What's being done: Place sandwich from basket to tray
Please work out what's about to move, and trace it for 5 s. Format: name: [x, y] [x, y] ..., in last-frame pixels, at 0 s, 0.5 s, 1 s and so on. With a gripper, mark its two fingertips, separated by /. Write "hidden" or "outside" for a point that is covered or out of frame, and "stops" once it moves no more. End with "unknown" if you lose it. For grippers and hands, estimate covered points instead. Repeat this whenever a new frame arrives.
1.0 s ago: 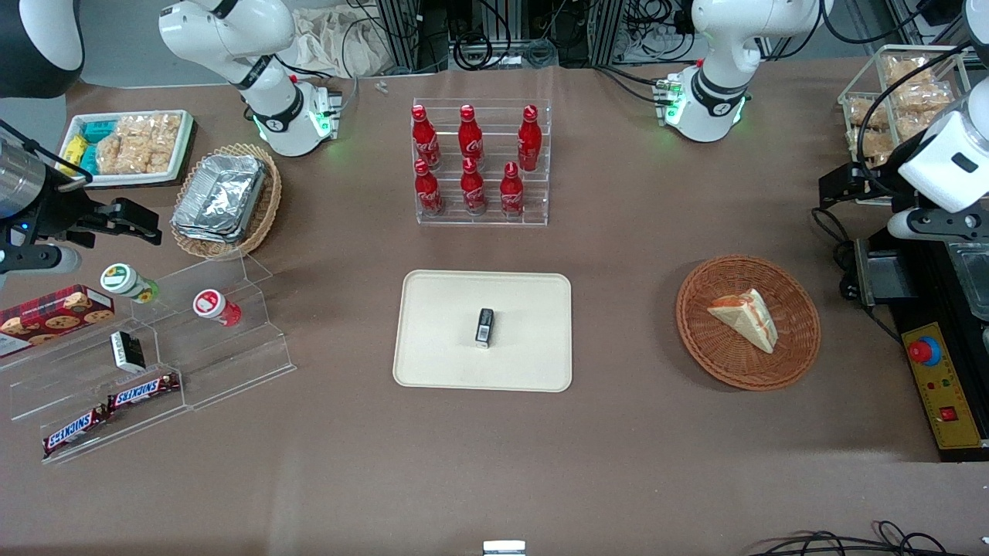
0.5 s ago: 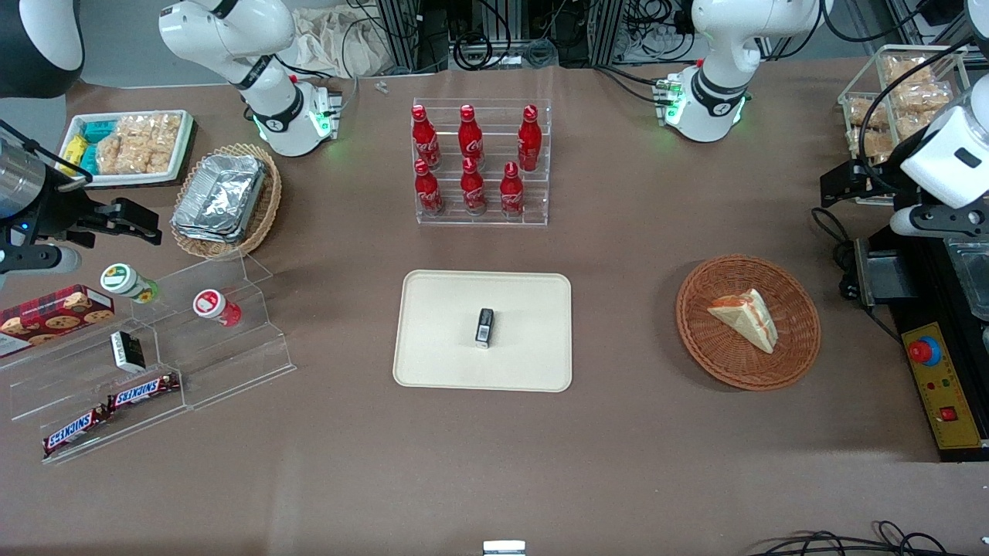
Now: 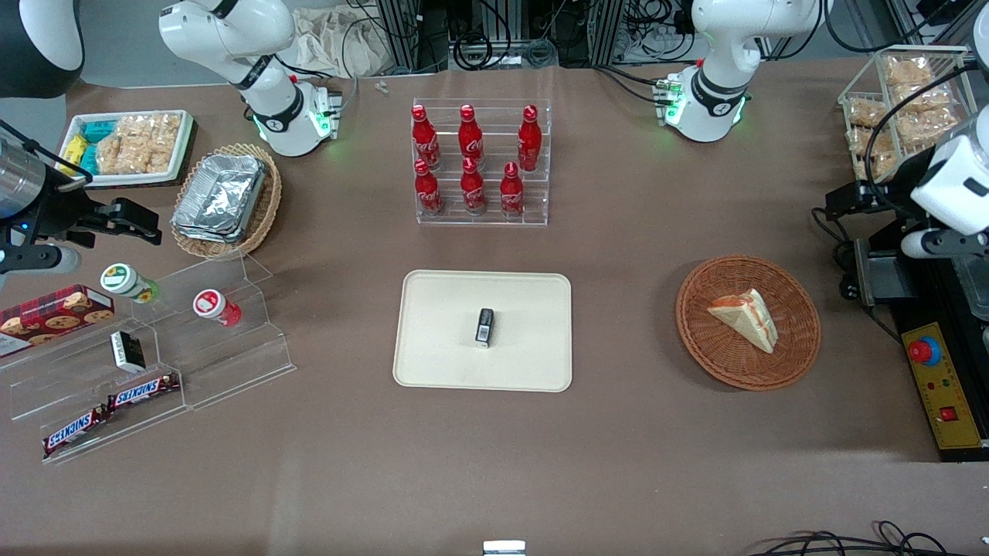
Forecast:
triangular sandwich: [746, 318] [746, 318] [746, 318] [746, 318] [746, 315] [742, 301] [627, 297] [565, 324] [552, 330] stops
gripper: [827, 223]/[889, 221] [819, 274]/[869, 252] [777, 321]/[809, 290] [744, 332]/[770, 302] [744, 325]/[759, 308] [745, 293]/[755, 287] [610, 277]/[620, 276] [558, 312]/[566, 313] [545, 323]/[563, 325] [574, 331]/[622, 327] [685, 305]/[742, 298]

